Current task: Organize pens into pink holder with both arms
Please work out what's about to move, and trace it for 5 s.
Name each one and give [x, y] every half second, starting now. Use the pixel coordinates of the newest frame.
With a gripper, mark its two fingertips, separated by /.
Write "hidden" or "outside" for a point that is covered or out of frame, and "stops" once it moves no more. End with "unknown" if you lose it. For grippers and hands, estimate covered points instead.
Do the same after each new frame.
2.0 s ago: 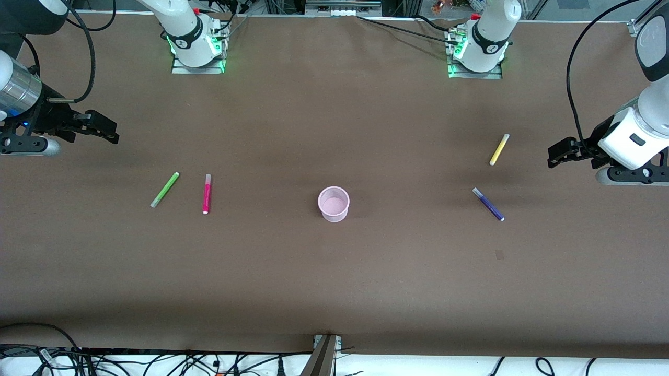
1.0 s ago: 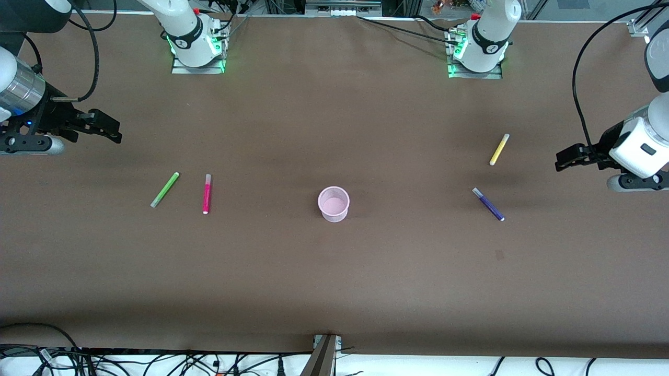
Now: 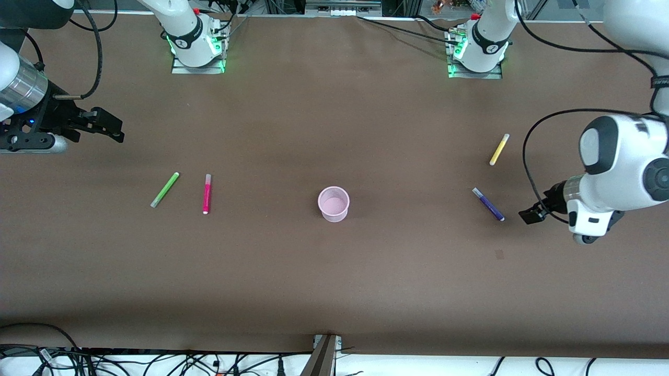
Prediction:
purple pen: [488, 204] [488, 204] [488, 204] [488, 204] [488, 204] [488, 204] [488, 204] [486, 209] [485, 210] [424, 206] [378, 209]
robot's left gripper: [520, 215]/[542, 196] [496, 230]/[511, 209] [491, 229]/[506, 211] [491, 224]/[503, 209] [492, 223]/[504, 210] [493, 223]/[503, 211] [493, 223]/[500, 215] [496, 223]/[499, 219] [499, 228]/[503, 223] [437, 219]/[440, 214] [400, 224]/[403, 219]
robot's right gripper: [81, 138]/[120, 139] [80, 138]/[120, 139] [78, 139]/[118, 139] [88, 138]/[128, 137] [88, 138]/[128, 137] [88, 138]/[128, 137] [88, 138]/[128, 137] [88, 139]/[128, 137] [90, 140]/[130, 139] [99, 153]/[138, 152] [114, 163]/[152, 161]

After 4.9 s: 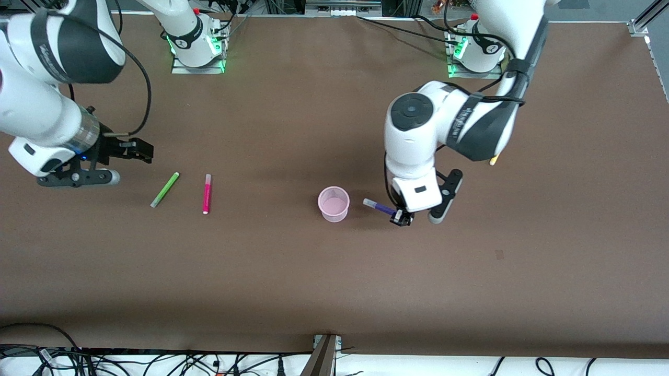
purple pen: [382, 208] [365, 213] [350, 211] [342, 204] [338, 203] stops
pink pen: [207, 194] [207, 194] [207, 194] [207, 194] [207, 194] [207, 194] [207, 194] [208, 195] [209, 196] [211, 197] [231, 198]
robot's left gripper: [405, 222]/[408, 216] [385, 229]/[388, 224] [370, 223]/[374, 218] [359, 218]/[363, 214] [354, 215]/[358, 211] [352, 215]/[356, 211] [350, 217]/[358, 209] [345, 224]/[367, 204] [384, 232]/[410, 209] [460, 222]/[494, 202] [521, 211]/[559, 203]
robot's right gripper: [108, 160]/[147, 159] [126, 168]/[162, 166] [145, 179]/[178, 177] [169, 193]/[197, 192] [177, 197]/[203, 196] [189, 201]/[212, 201] [196, 201]/[215, 199] [201, 200]/[212, 199] [204, 199]/[209, 199] [205, 200]/[210, 200] [220, 201]/[226, 200]

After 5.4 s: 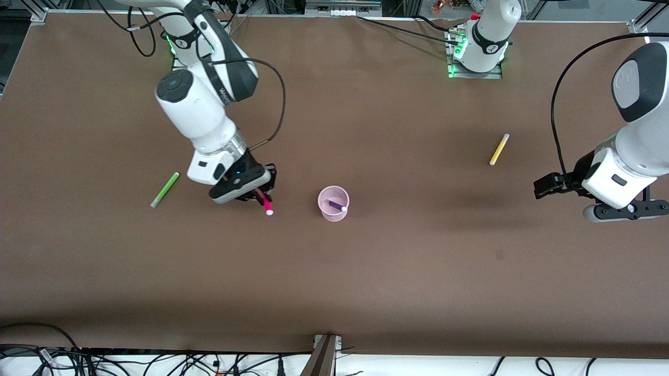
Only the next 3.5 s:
pink pen: [262, 198] [297, 205] [331, 211] stops
robot's right gripper: [264, 203]/[269, 200] [316, 216]/[321, 214] [331, 215]/[337, 213] [336, 215]/[342, 213] [331, 217]/[345, 212] [301, 212]/[334, 204] [232, 193]/[269, 192] [133, 156]/[171, 151]

